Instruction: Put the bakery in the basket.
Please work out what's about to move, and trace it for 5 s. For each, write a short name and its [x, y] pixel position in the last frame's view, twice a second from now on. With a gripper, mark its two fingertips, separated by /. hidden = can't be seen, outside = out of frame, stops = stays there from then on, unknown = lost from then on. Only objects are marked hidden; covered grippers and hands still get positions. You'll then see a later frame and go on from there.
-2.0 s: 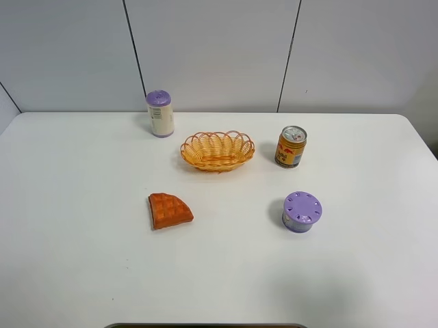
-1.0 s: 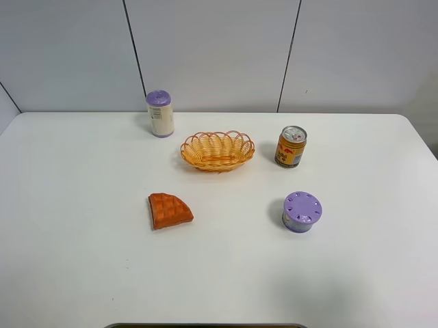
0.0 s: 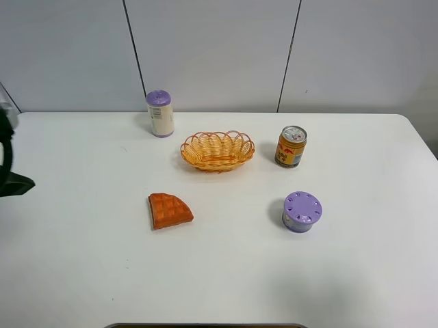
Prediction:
black robot gripper: [34, 184]/[15, 143] [99, 182]/[90, 141] [140, 192]/[137, 151] [158, 211]/[156, 169] [168, 224]/[166, 181] [172, 233]/[170, 189] [175, 236]/[172, 193] [175, 234]/[173, 194] [174, 231]/[172, 196] [172, 229]/[171, 199] [171, 228]/[171, 200]

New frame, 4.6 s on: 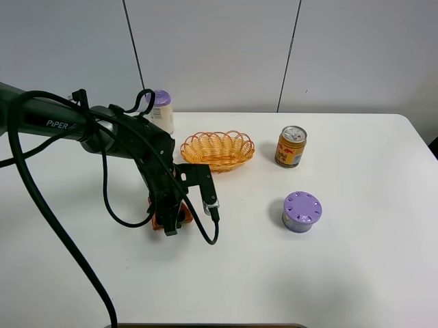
orange-brown waffle wedge: [169, 211] [169, 211] [167, 206] [171, 174] [194, 129] [210, 115] [214, 122] [218, 129] [218, 134] [217, 137] [217, 142]
black robot gripper: [172, 228]/[171, 200] [171, 228]/[171, 200] [170, 223]/[169, 194] [180, 192]/[172, 164] [208, 146]/[194, 123] [224, 131]/[210, 111] [228, 136]/[214, 118] [232, 141]/[218, 125] [231, 147]/[217, 131] [230, 150]/[216, 133] [231, 151]/[215, 133]

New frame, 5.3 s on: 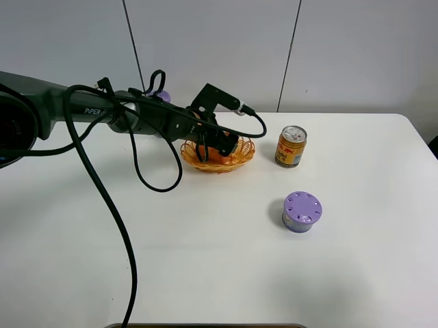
black robot gripper: [232, 153]/[212, 132] [232, 152]/[212, 130] [227, 110]/[209, 91] [164, 69]/[147, 50] [96, 46]/[79, 26] outside outside outside outside outside outside

